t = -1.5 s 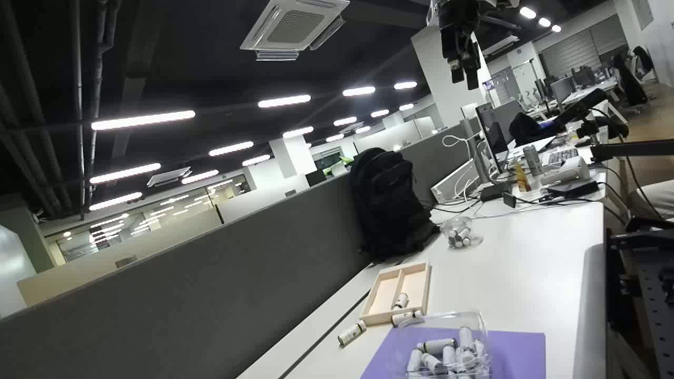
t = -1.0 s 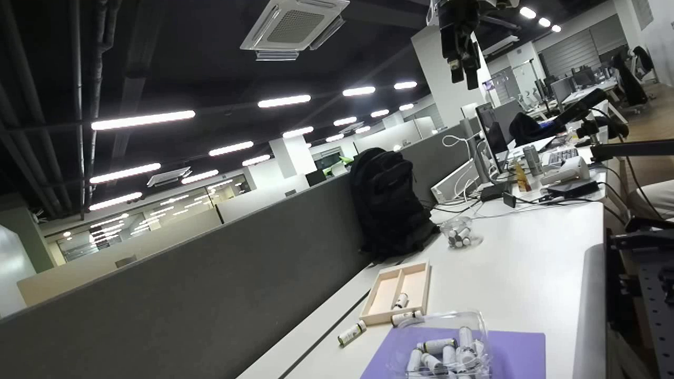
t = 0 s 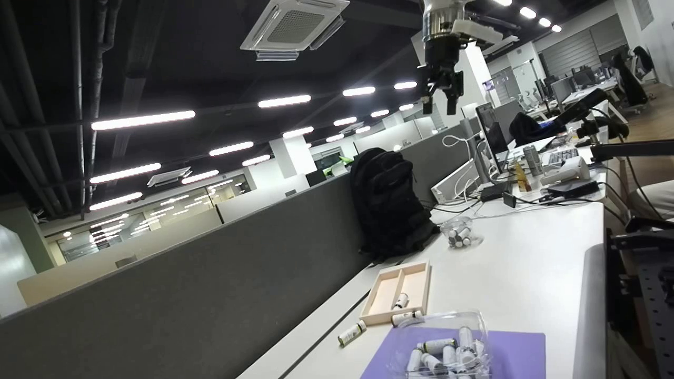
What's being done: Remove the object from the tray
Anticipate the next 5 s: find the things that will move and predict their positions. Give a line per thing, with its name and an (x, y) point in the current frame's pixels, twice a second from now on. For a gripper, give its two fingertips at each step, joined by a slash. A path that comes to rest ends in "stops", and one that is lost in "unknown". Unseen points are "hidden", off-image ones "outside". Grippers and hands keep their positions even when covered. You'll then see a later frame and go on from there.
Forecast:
gripper: (451, 113)/(429, 112) (429, 156)/(405, 162) (417, 192)/(392, 199) (414, 216)/(388, 224) (412, 219)/(386, 226) (413, 242)/(389, 253) (412, 266)/(390, 279) (412, 278)/(391, 293) (413, 285)/(394, 301) (408, 291)/(397, 301) (406, 293)/(401, 298)

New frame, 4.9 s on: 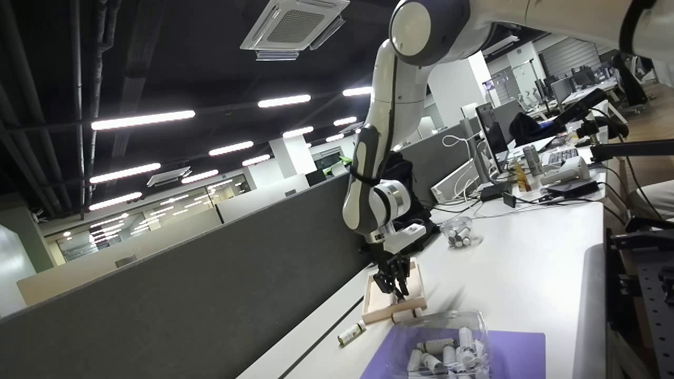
small white bottle: (399, 299) (400, 298) (401, 297) (402, 295) (396, 297) (396, 297) (395, 297) (393, 297) (393, 297) (390, 297) (383, 298)
wooden tray: (394, 292) (394, 292) (395, 292) (395, 291) (393, 291) (392, 291) (390, 291) (387, 291) (386, 291) (383, 292) (379, 292)
gripper: (405, 294)/(401, 298) (412, 287)/(399, 297) (414, 282)/(396, 297) (411, 285)/(395, 298) (405, 291)/(399, 297) (408, 296)/(408, 296) (410, 292)/(402, 298) (402, 278)/(386, 290) (407, 277)/(390, 291) (403, 281)/(388, 294) (393, 281)/(379, 295)

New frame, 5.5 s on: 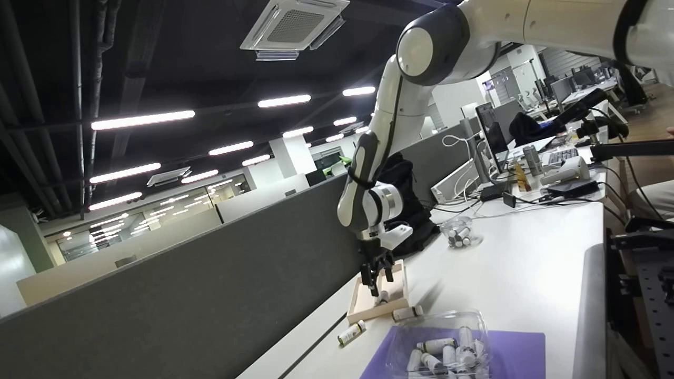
gripper: (390, 281)/(377, 294) (392, 287)/(379, 301) (391, 289)/(378, 302) (392, 293)/(386, 300) (392, 295)/(392, 296) (393, 295)/(387, 301) (392, 288)/(379, 301) (389, 286)/(377, 298) (398, 285)/(387, 297) (394, 288)/(387, 300) (394, 295)/(390, 304)

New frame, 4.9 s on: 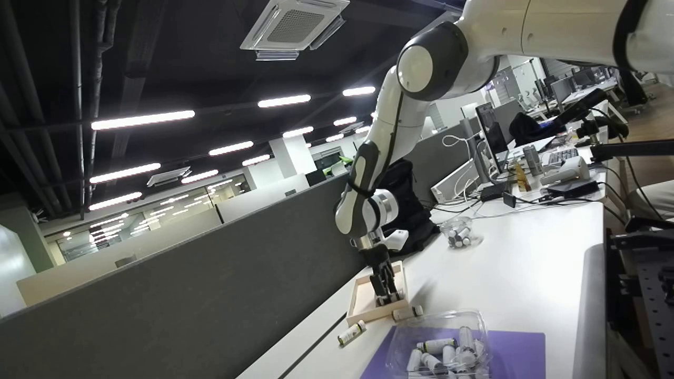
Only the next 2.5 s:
small white bottle: (389, 299) (387, 299) (369, 299) (373, 313) (380, 329) (379, 339)
gripper: (394, 293)/(390, 304) (389, 297)/(388, 302) (370, 298)/(369, 302) (365, 312)/(364, 316) (383, 328)/(383, 334) (372, 313)/(369, 328)

